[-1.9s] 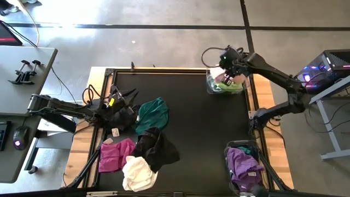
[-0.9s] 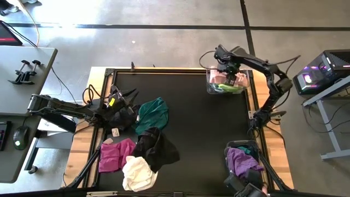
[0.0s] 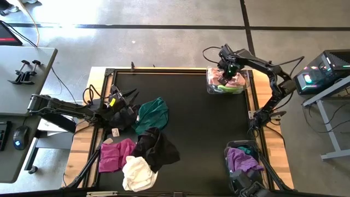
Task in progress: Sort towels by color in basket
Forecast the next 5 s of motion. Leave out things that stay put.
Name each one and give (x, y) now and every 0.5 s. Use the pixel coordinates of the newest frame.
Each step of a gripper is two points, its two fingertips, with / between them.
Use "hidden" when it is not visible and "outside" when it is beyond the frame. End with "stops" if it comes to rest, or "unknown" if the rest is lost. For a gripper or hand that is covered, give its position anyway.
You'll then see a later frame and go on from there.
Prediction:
teal towel: (152, 115) (152, 115) (152, 115) (152, 115) (152, 115) (152, 115) (154, 115) (156, 115) (158, 115) (161, 115) (163, 115)
left gripper: (136, 89)/(139, 91) (137, 89)/(139, 91) (137, 89)/(139, 92) (137, 90)/(140, 93) (140, 94)/(141, 98) (149, 100)/(149, 104) (153, 106)/(152, 109) (157, 112)/(155, 114) (161, 115)/(159, 116) (167, 113)/(166, 114) (173, 111)/(173, 112)
right gripper: (220, 72)/(228, 77) (219, 69)/(226, 77) (219, 73)/(223, 81) (213, 78)/(216, 87) (195, 104)/(194, 111) (181, 112)/(181, 119) (180, 112)/(180, 119) (179, 111)/(178, 119) (178, 111)/(177, 119) (177, 111)/(176, 118) (175, 112)/(175, 118)

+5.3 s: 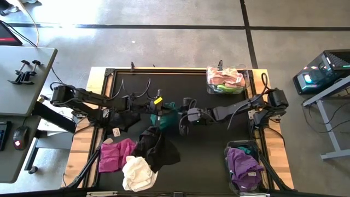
teal towel: (165, 115) (188, 129) (221, 152) (238, 164) (240, 164) stops
left gripper: (177, 109)/(177, 111) (170, 105)/(168, 112) (166, 103)/(164, 112) (166, 101)/(164, 111) stops
right gripper: (174, 112)/(174, 118) (192, 125)/(192, 128) (220, 147)/(222, 149) (233, 160)/(235, 162) (233, 160)/(236, 163) (235, 160)/(237, 162) (234, 159)/(237, 164) (236, 158)/(240, 165) (239, 158)/(243, 167) (238, 159)/(245, 171) (236, 158)/(245, 173)

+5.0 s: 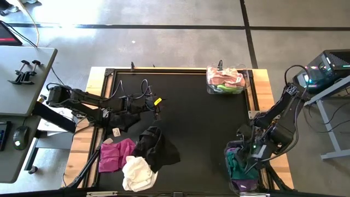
left gripper: (166, 99)/(165, 109) (166, 99)/(165, 109) (166, 99)/(165, 109) (166, 99)/(165, 109) (166, 99)/(165, 109) (166, 99)/(165, 109) (166, 99)/(165, 109) (166, 99)/(165, 109) (165, 106)/(163, 117) (153, 124)/(148, 132) (143, 135)/(136, 142)
right gripper: (236, 158)/(245, 173) (236, 162)/(243, 174) (236, 166)/(242, 175) (236, 167)/(241, 174) (236, 161)/(240, 167) (236, 158)/(238, 168) (228, 152)/(231, 165) (208, 146)/(213, 158) (182, 135)/(184, 146) (163, 132)/(164, 142) (154, 139)/(156, 145)

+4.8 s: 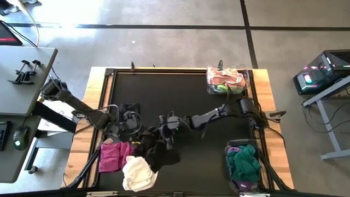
black towel: (156, 149) (158, 149) (171, 138) (201, 132) (236, 158) (239, 161) (240, 162) (240, 162) (241, 162) (243, 162) (244, 162)
left gripper: (143, 135)/(136, 142) (144, 134)/(137, 141) (147, 124)/(142, 133) (148, 115)/(146, 125) (151, 112)/(150, 121) (152, 111)/(153, 120) stops
right gripper: (155, 135)/(157, 144) (155, 142)/(156, 144) (166, 132)/(166, 135) (199, 130)/(200, 133) (230, 151)/(232, 153) (232, 155)/(234, 158) (234, 156)/(237, 160) (234, 153)/(238, 160) (234, 153)/(239, 162) (234, 155)/(239, 163) (238, 155)/(241, 163)

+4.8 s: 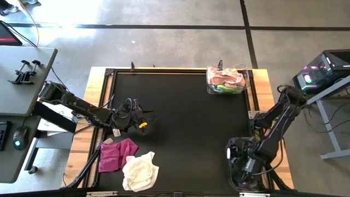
right gripper: (237, 155)/(241, 163) (241, 154)/(243, 163) (239, 154)/(241, 162) (235, 154)/(238, 161) (232, 152)/(236, 159) (230, 150)/(233, 157) (230, 150)/(233, 159) (231, 152)/(234, 161) stops

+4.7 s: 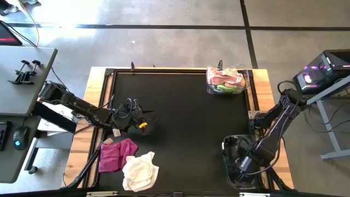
left gripper: (156, 110)/(156, 120) (155, 110)/(156, 120) (155, 110)/(156, 120) (155, 111)/(156, 120) (155, 111)/(157, 120) (158, 110)/(158, 117) (159, 100)/(160, 106) (157, 91)/(158, 96) (150, 97)/(149, 101) (140, 107)/(138, 110) (131, 118)/(127, 118)
right gripper: (232, 153)/(236, 161) (231, 152)/(234, 161) (230, 152)/(233, 161) (229, 152)/(232, 160) (226, 146)/(227, 155) (213, 135)/(209, 143) (187, 125)/(186, 136) (182, 102)/(180, 110) (179, 103)/(178, 111) (178, 110)/(177, 119) (176, 118)/(176, 127)

